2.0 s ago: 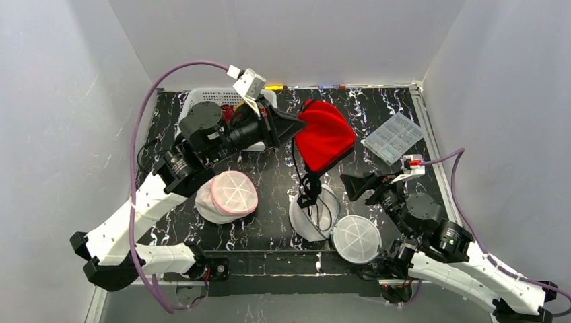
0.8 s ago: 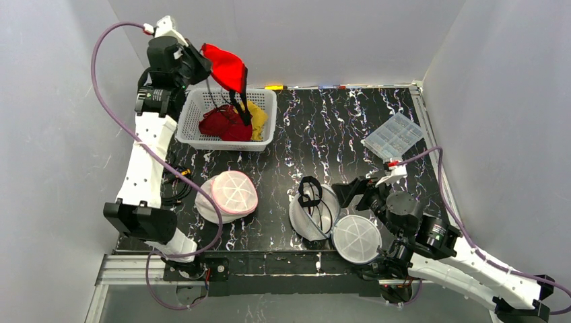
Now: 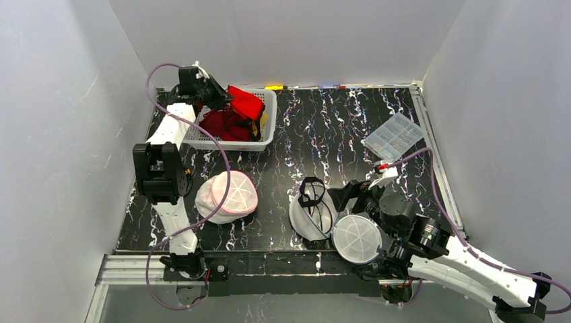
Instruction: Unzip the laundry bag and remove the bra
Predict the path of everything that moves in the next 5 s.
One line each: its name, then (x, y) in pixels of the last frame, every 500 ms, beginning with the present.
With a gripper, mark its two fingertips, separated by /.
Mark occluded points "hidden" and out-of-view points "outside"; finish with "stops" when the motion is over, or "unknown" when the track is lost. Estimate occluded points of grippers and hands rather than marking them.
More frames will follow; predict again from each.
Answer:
red bra with black straps: (246, 105) (250, 124) (245, 126) stops
robot's left gripper: (232, 98)/(233, 98) (234, 122)/(239, 118) (225, 113)/(236, 106) (243, 133)/(244, 132) (254, 137)/(268, 133) (283, 195)/(300, 197) (290, 203)/(304, 206) (290, 208)/(291, 208) (288, 212)/(289, 213) (287, 214)/(288, 214) (283, 217)/(284, 217)
robot's right gripper: (329, 189)/(351, 185) (326, 189)/(348, 184) (327, 189)/(349, 183) (328, 192)/(350, 186) (324, 197)/(346, 192) (318, 199)/(337, 193) (316, 201)/(335, 195) (308, 209)/(326, 202) (296, 214)/(313, 205) (294, 210)/(305, 204) (305, 199)/(311, 197)

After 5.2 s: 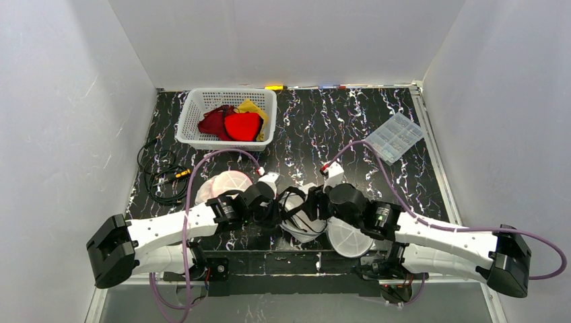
white bra with black straps: (302, 212) (303, 212) (304, 212) (305, 213) (307, 214) (308, 215) (307, 216) (308, 217) (309, 215) (311, 213) (317, 199)
robot's left gripper: (280, 220)/(281, 220) (283, 218)/(284, 219) (284, 219)/(285, 219) (285, 218)/(286, 218) (287, 218)/(290, 219) (280, 221)/(285, 222) (285, 222)/(286, 222) (286, 222)/(287, 222) (286, 222)/(287, 222) (289, 218)/(290, 219) (292, 210)/(293, 210)
robot's right gripper: (300, 205)/(314, 199) (288, 216)/(305, 205) (288, 207)/(303, 200) (303, 201)/(303, 201) (309, 207)/(309, 207) (306, 211)/(310, 209) (292, 218)/(308, 208) (288, 218)/(308, 206) (301, 209)/(303, 208) (304, 208)/(304, 208) (300, 213)/(300, 213)

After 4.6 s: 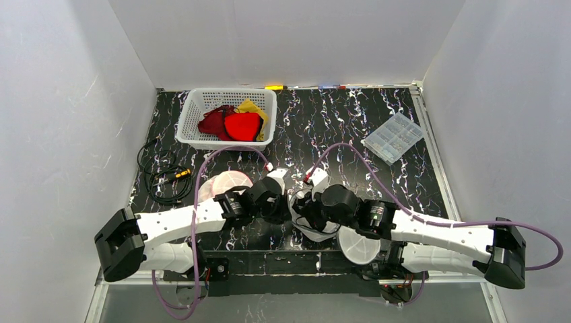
white bra with black straps: (312, 212) (318, 196) (324, 180) (329, 165) (330, 163) (327, 165) (327, 167) (312, 150) (264, 113) (228, 94) (220, 100)
robot's left gripper: (290, 216)/(291, 217) (289, 210)/(290, 210) (262, 182)/(287, 184) (286, 174)/(306, 165) (304, 163)/(324, 154) (314, 166)/(325, 162) (321, 163)/(323, 162) (309, 146)/(311, 145) (249, 103)/(252, 103) (209, 82)/(212, 81) (201, 97)/(203, 96)
robot's right gripper: (301, 211)/(301, 211) (301, 212)/(301, 212) (311, 190)/(311, 190) (321, 178)/(321, 178) (321, 175)/(321, 175) (318, 177)/(318, 177) (310, 196)/(317, 168) (303, 205)/(309, 168) (320, 166)/(344, 147) (325, 189)/(347, 180) (318, 200)/(339, 189)

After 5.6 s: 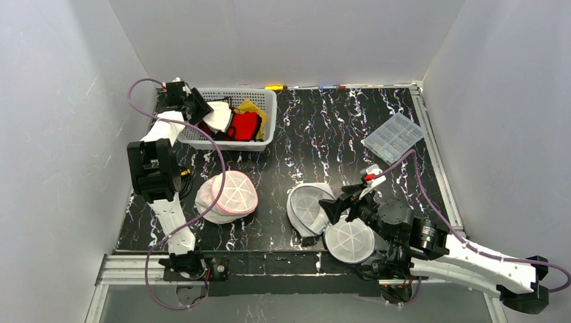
white bra with black straps: (219, 117) (206, 116) (206, 126) stops
white mesh laundry bag with grey trim: (330, 224) (330, 224) (330, 224) (330, 224) (330, 224) (330, 224) (330, 224) (322, 218) (306, 211) (297, 209) (298, 210)
robot's left gripper: (204, 116)/(212, 110) (182, 106)/(199, 93) (199, 117)/(213, 108) (210, 121)/(212, 121) (213, 119)/(222, 114) (246, 117)/(266, 118) (293, 173)/(305, 193) (298, 187)/(299, 189) (283, 175)/(284, 175) (279, 181)/(280, 181) (278, 183)/(279, 183)
robot's right gripper: (319, 200)/(340, 188) (318, 201)/(339, 188) (318, 201)/(339, 188) (318, 201)/(339, 189) (319, 199)/(341, 189) (334, 192)/(359, 188) (342, 195)/(365, 194) (339, 197)/(362, 196) (337, 196)/(360, 197) (336, 213)/(354, 215) (340, 222)/(347, 223)

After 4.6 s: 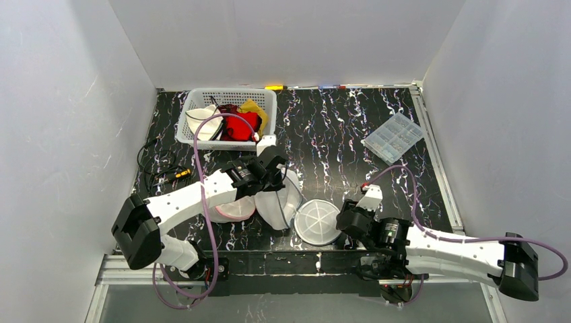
white mesh laundry bag with grey trim: (297, 210) (298, 210) (297, 200) (305, 194) (313, 187) (315, 185) (316, 185) (309, 185) stops
robot's left gripper: (279, 182)/(280, 182) (278, 183)/(279, 183) (279, 183)/(281, 183) (291, 175)/(293, 174) (300, 188)/(302, 188) (293, 189)/(308, 187) (278, 193)/(295, 190) (269, 199)/(285, 196) (267, 199)/(283, 196) (270, 178)/(296, 171) (283, 180)/(310, 171)
robot's right gripper: (338, 216)/(352, 219) (341, 222)/(346, 223) (337, 191)/(337, 191) (338, 148)/(338, 148) (335, 166)/(335, 166) (327, 168)/(327, 168) (313, 170)/(313, 170) (298, 174)/(299, 174) (285, 180)/(302, 171) (324, 175)/(345, 170) (337, 178)/(359, 175)

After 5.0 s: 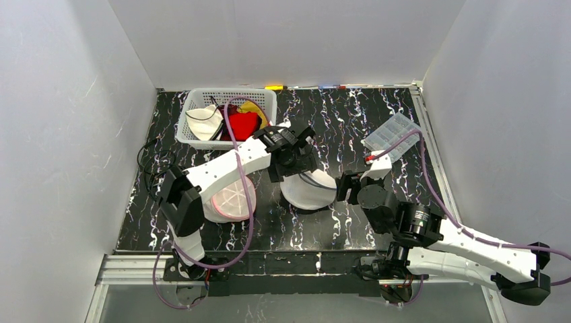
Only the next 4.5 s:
white mesh laundry bag with grey trim: (309, 189) (308, 188) (305, 190) (300, 188) (296, 171) (298, 169) (306, 171) (314, 172) (319, 177) (320, 188)
robot's left gripper: (283, 179)/(310, 170) (290, 179)/(306, 174) (296, 180)/(298, 180) (292, 183)/(293, 182) (292, 160)/(293, 160) (293, 160)/(293, 160) (295, 160)/(295, 159) (294, 166)/(294, 165) (304, 188)/(305, 188) (301, 194)/(302, 193)
robot's right gripper: (337, 178)/(358, 175) (337, 179)/(358, 177) (334, 181)/(355, 179) (319, 185)/(339, 182) (320, 183)/(334, 186) (320, 179)/(326, 185) (319, 177)/(321, 182) (323, 179)/(323, 179) (344, 189)/(344, 189) (341, 197)/(341, 197)

